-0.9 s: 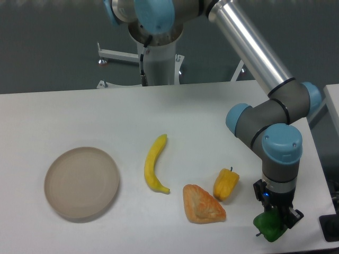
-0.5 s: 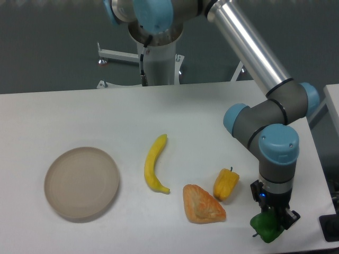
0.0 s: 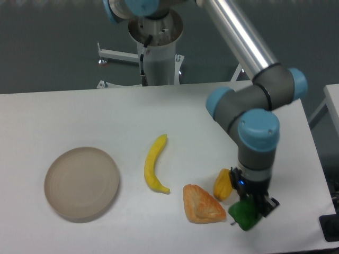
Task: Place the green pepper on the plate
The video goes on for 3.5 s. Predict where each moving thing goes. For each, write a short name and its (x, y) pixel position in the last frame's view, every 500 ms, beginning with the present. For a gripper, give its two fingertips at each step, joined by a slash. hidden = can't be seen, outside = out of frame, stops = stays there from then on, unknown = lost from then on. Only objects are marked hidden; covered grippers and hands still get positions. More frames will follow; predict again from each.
green bell pepper: (244, 214) (183, 179) (116, 179) (81, 173) (72, 175) (71, 175) stops
gripper: (255, 214)/(248, 208) (193, 173)/(187, 168) (126, 174)/(118, 170) (87, 168)/(79, 164) (80, 172)/(73, 168) (76, 173)/(69, 167) (81, 176)/(63, 161) (90, 174)/(67, 157)

